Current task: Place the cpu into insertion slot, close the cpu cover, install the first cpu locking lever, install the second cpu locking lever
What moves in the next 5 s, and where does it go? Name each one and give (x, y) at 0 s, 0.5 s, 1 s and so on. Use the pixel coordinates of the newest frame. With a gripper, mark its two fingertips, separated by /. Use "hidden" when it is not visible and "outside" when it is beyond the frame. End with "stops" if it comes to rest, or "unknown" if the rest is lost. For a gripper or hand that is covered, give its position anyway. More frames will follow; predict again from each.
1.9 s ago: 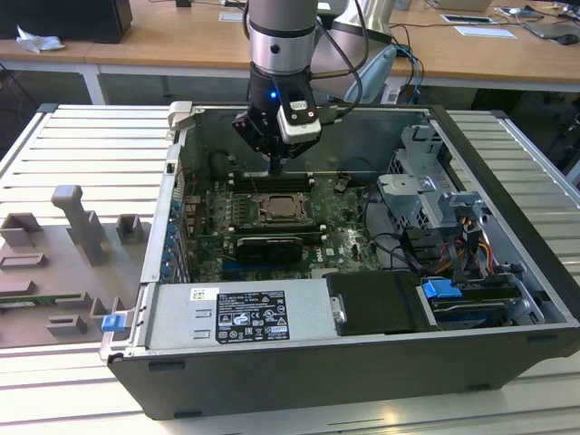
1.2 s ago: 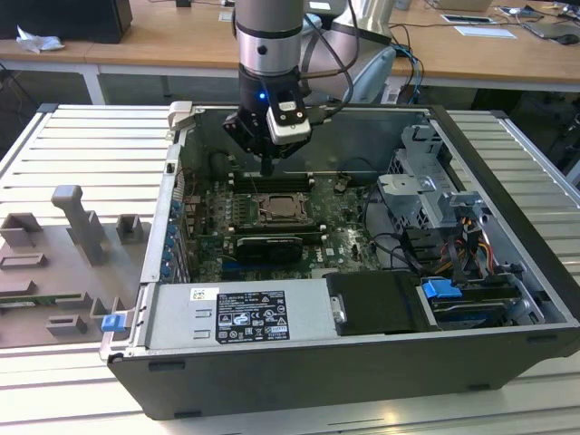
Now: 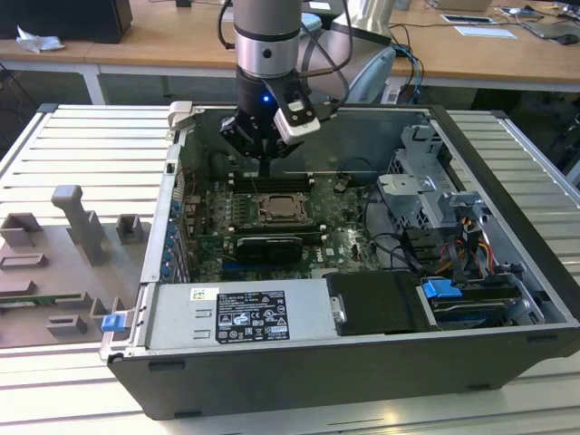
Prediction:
metal CPU locking lever: (254, 184) (254, 184) (254, 184) (254, 184) (254, 184) (254, 184) (254, 184) (257, 184) (260, 184) (264, 184) (267, 184)
gripper: (265, 178)/(265, 178) (263, 178)/(263, 178) (257, 178)/(256, 178) (251, 179)/(251, 179) (243, 180)/(242, 180) (240, 180)/(239, 180) (240, 177)/(239, 177) (240, 174)/(239, 174) (244, 175)/(244, 175) (251, 175)/(250, 175) (254, 175)/(253, 175)

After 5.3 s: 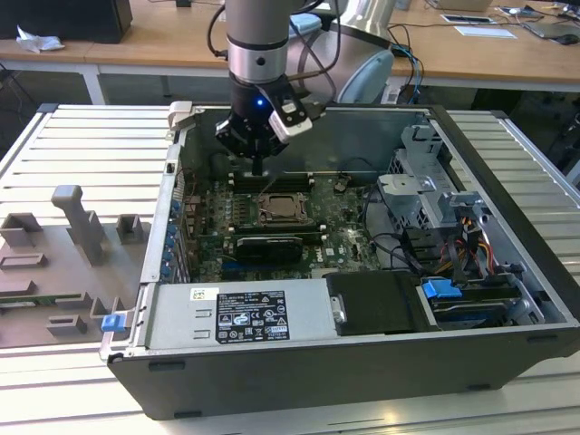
gripper: (257, 175)/(257, 175) (267, 176)/(267, 176) (270, 175)/(270, 175) (272, 178)/(272, 178) (274, 181)/(274, 181) (278, 182)/(278, 182) (281, 183)/(281, 183) stops

